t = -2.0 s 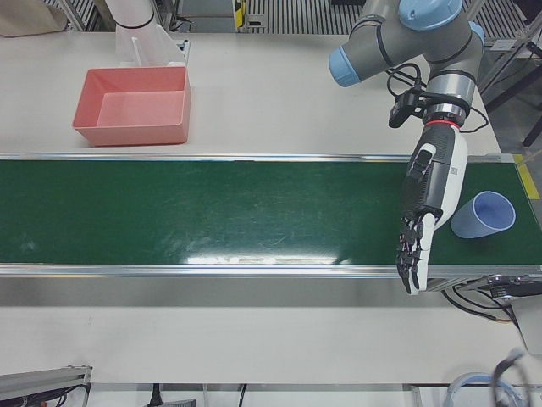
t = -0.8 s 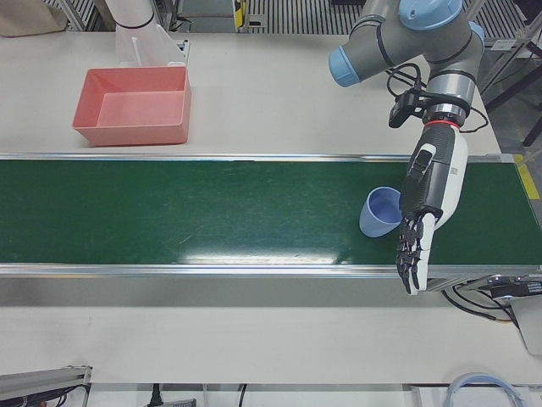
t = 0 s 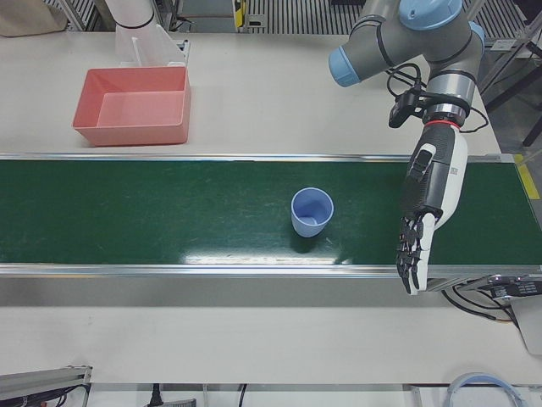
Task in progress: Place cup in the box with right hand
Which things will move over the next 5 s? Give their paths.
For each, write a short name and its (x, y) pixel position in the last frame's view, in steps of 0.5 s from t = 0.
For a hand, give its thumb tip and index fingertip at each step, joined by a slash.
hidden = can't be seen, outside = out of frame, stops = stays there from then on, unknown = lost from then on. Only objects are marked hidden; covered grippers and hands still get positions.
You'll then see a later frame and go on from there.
blue plastic cup: (312, 212) (267, 212) (222, 212) (178, 212) (135, 211) (92, 211) (63, 211) hidden hidden hidden hidden

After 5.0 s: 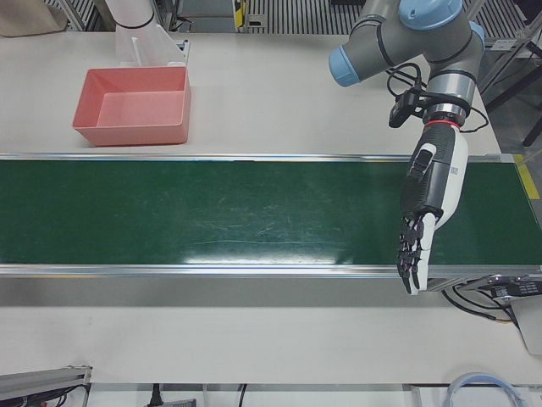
blue plastic cup: hidden hidden hidden hidden hidden hidden hidden hidden (38, 37) (68, 61) (97, 85)
left robot hand: outside outside outside outside outside outside outside outside (34, 22)/(61, 52) (46, 14)/(70, 54) (57, 7)/(79, 55)

